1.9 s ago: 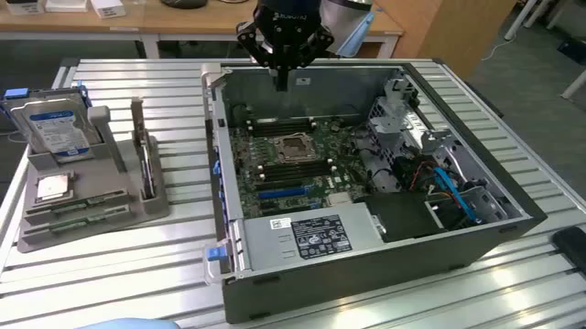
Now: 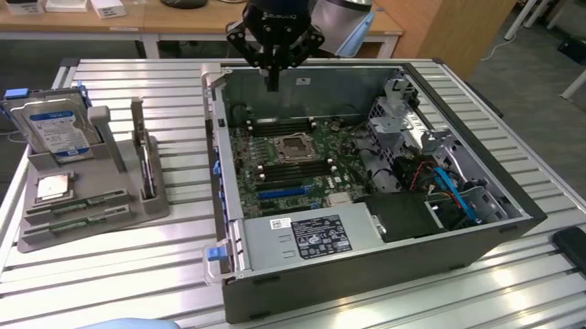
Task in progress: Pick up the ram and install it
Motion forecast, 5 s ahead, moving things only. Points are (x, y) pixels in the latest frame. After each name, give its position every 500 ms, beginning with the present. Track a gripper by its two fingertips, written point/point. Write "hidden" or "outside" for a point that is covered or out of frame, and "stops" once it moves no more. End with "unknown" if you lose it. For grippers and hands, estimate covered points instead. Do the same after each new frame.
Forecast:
gripper: (268, 88)/(268, 88) (254, 88)/(254, 88) (239, 89)/(239, 89) (223, 90)/(223, 90) (207, 90)/(207, 90) (190, 91)/(190, 91) (173, 92)/(173, 92) (155, 93)/(155, 93) (137, 94)/(137, 94) (119, 95)/(118, 95) (99, 96)/(99, 96)

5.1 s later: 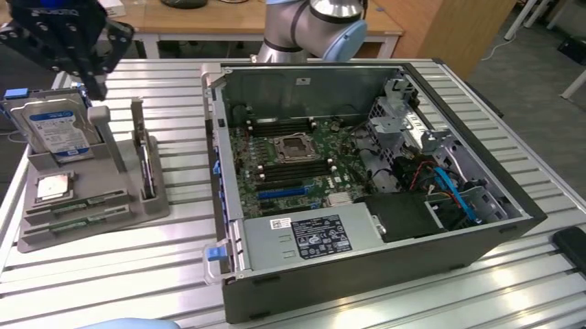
gripper: (95, 96)/(95, 96) (76, 97)/(75, 97) (57, 98)/(57, 98) (38, 99)/(38, 99) (23, 100)/(23, 100) (16, 101)/(16, 101) (16, 101)/(16, 101) (16, 101)/(16, 101) (16, 101)/(16, 101) (18, 106)/(18, 106) (22, 112)/(21, 112)

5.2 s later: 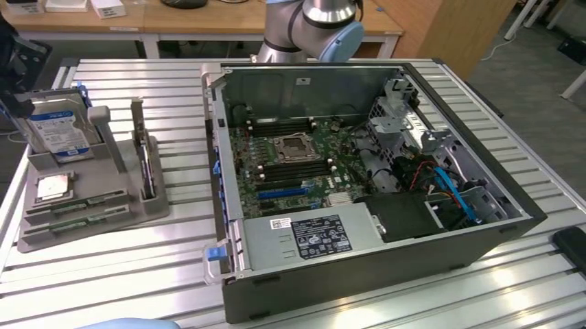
gripper: (23, 114)/(23, 114) (27, 119)/(26, 119) (30, 125)/(30, 125) (33, 130)/(33, 130) (37, 135)/(37, 135) (40, 139)/(40, 139) (43, 144)/(43, 144) (46, 149)/(46, 149) (49, 153)/(49, 153) stops

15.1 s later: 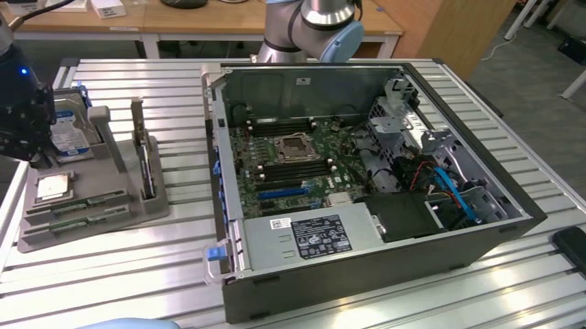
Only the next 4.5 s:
gripper: (48, 156)/(42, 167) (47, 157)/(42, 167) (46, 157)/(43, 167) (45, 158)/(43, 168) (45, 158)/(44, 168) (45, 158)/(44, 168) (47, 161)/(46, 171) (49, 165)/(48, 175) (52, 171)/(51, 181) (55, 176)/(54, 186)

